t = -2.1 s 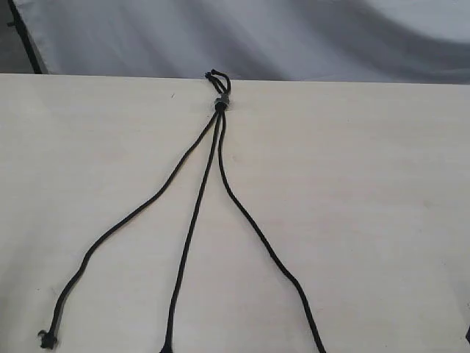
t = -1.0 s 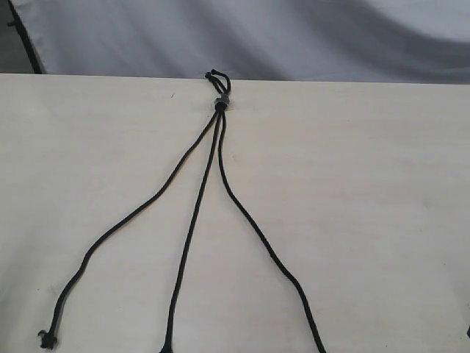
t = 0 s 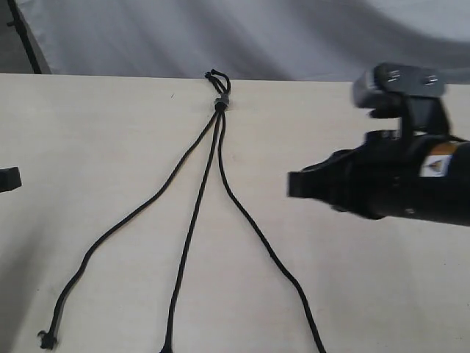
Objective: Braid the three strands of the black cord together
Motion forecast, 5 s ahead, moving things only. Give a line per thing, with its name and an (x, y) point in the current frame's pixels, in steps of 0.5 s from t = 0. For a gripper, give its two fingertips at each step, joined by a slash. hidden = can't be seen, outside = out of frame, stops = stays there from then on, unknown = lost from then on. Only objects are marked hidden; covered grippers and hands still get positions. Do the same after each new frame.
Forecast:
black three-strand cord: (197, 210) (197, 210) (197, 210) (197, 210) (197, 210) (197, 210) (197, 210) (197, 210) (198, 205) (203, 201) (212, 199)
robot's left gripper: outside outside (11, 196)/(11, 196) stops
robot's right gripper: (300, 181)/(300, 181) (255, 143)/(255, 143) (244, 180)/(244, 180) (208, 232)/(208, 232) (173, 263)/(205, 238) (158, 276)/(194, 255) (148, 289)/(185, 266) (155, 312)/(189, 288) (179, 292)/(180, 290) (249, 177)/(251, 176) (327, 174)/(329, 173)

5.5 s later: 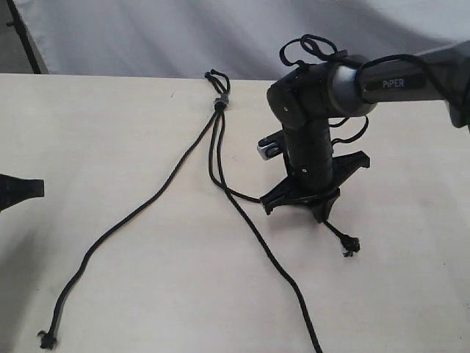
black three-strand cord: (220, 196) (207, 197) (194, 198) (197, 195) (206, 197) (210, 199) (211, 200) (211, 200) (211, 200) (194, 191) (198, 192)
robot's left gripper: (12, 195)/(12, 195) (13, 193)/(13, 193) (13, 193)/(13, 193) (13, 193)/(13, 193) (13, 193)/(13, 193) (13, 193)/(13, 193) (25, 198)/(25, 198) (139, 200)/(140, 200) (204, 271)/(221, 284) (167, 219)/(168, 220) (97, 205)/(98, 205)
robot's right gripper: (315, 224)/(317, 223) (260, 275)/(261, 274) (200, 251)/(202, 250) (285, 176)/(287, 176) (331, 218)/(332, 217) (310, 219)/(350, 209) (304, 159)/(349, 152) (307, 176)/(351, 169) (306, 176)/(350, 169) (306, 183)/(350, 175) (305, 180)/(347, 170)

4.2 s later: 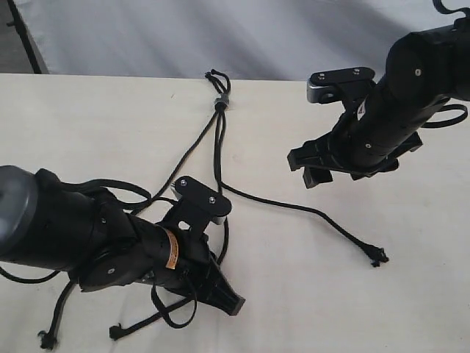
black three-strand cord: (210, 200) (184, 185) (208, 197) (226, 206) (217, 205) (207, 205) (205, 202) (205, 199) (207, 195) stops
robot's left gripper: (217, 277)/(219, 278) (101, 179)/(102, 179) (105, 216)/(106, 217) (221, 291)/(222, 292) (155, 212)/(156, 213) (107, 215)/(109, 216) (109, 214)/(110, 214) (107, 213)/(108, 214) (73, 193)/(74, 193) (59, 193)/(59, 193) (67, 221)/(68, 221)
robot's right gripper: (307, 183)/(351, 176) (305, 180)/(348, 171) (303, 176)/(346, 167) (301, 171)/(343, 162) (300, 169)/(343, 160) (261, 199)/(299, 180) (232, 231)/(262, 210) (284, 153)/(286, 152) (328, 184)/(331, 184) (311, 207)/(346, 199) (207, 303)/(239, 271)

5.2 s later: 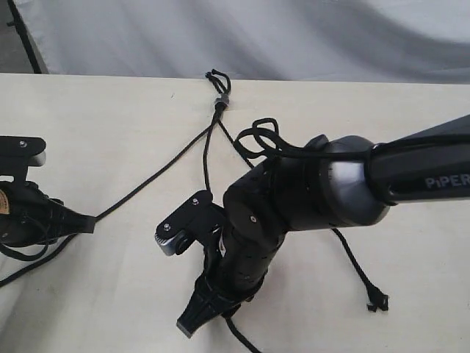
black three-strand cord: (208, 197) (211, 182) (218, 181) (224, 179) (212, 192) (196, 194) (207, 185) (214, 189) (218, 193) stops
robot's right gripper: (209, 315)/(230, 291) (235, 227)/(236, 225) (320, 168)/(321, 167) (326, 210)/(328, 209) (294, 245)/(295, 244) (224, 257)/(225, 255) (320, 143)/(321, 142) (360, 187)/(362, 187) (360, 218)/(362, 218) (355, 221)/(397, 188) (310, 160)/(371, 126)

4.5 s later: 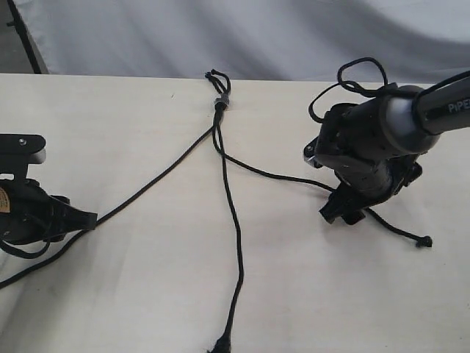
black three-strand cord: (221, 193) (221, 193) (221, 193) (221, 193) (220, 192) (209, 184) (200, 178) (198, 177) (200, 183) (201, 188) (202, 192)
robot's left gripper: (55, 219)/(81, 222) (55, 219)/(81, 222) (104, 214)/(129, 220) (213, 266)/(237, 285) (238, 287)/(256, 305) (204, 263)/(205, 265) (117, 193)/(119, 194) (110, 195)/(111, 196) (124, 230)/(125, 230) (162, 211)/(163, 212) (96, 200)/(97, 201)
robot's right gripper: (357, 221)/(397, 191) (314, 163)/(375, 130) (296, 149)/(357, 112) (342, 139)/(409, 100) (356, 154)/(423, 114) (348, 160)/(413, 120) (335, 157)/(400, 120) (331, 157)/(396, 121) (326, 157)/(390, 121) stops

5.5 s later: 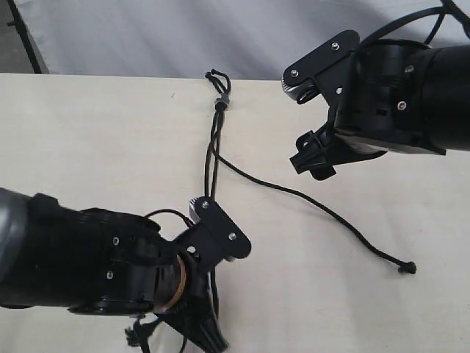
black three-strand cord: (225, 208) (209, 203) (206, 203) (209, 204) (213, 204) (221, 195) (224, 193) (212, 196) (200, 199) (212, 200) (217, 202)
robot's left gripper: (202, 296)/(203, 298) (94, 227)/(95, 228) (113, 248)/(114, 248) (108, 257)/(109, 257) (104, 257)/(105, 258) (102, 257)/(103, 258) (102, 257)/(103, 258) (102, 257)/(103, 258) (97, 258)/(98, 258) (97, 258)/(98, 258) (101, 257)/(102, 258)
robot's right gripper: (324, 157)/(388, 121) (268, 195)/(328, 164) (201, 286)/(255, 244) (168, 335)/(221, 284) (208, 302)/(209, 301) (306, 187)/(307, 186) (324, 209)/(325, 208) (242, 299)/(243, 298) (271, 197)/(271, 196) (328, 221)/(329, 220) (311, 235)/(347, 216)

